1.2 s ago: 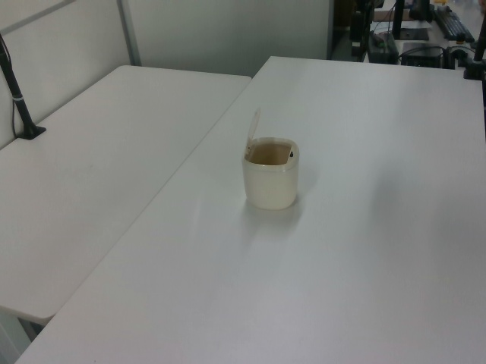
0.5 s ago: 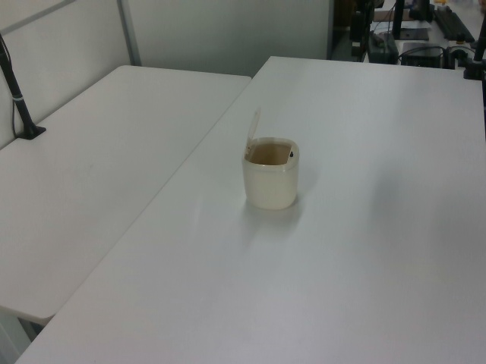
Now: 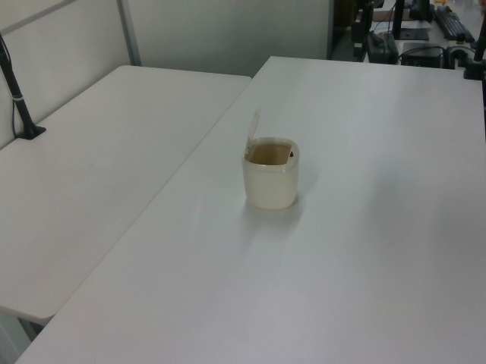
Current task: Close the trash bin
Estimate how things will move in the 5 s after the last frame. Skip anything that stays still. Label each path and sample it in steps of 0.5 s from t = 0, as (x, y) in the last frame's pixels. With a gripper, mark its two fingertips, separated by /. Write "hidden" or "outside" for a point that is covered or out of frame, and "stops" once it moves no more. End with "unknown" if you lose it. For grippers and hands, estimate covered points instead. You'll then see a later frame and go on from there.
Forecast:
cream trash bin lid: (253, 132) (253, 132) (253, 132) (253, 132) (253, 132) (256, 135) (264, 143) (269, 150) stops
gripper: (363, 50)/(360, 56) (361, 54)/(361, 55) (323, 63)/(323, 64) (275, 73)/(275, 73) (252, 95)/(251, 95) (253, 113)/(253, 113) (283, 132)/(283, 132) (290, 146)/(290, 146) (289, 144)/(289, 144) (323, 97)/(323, 98) (358, 61)/(357, 62)

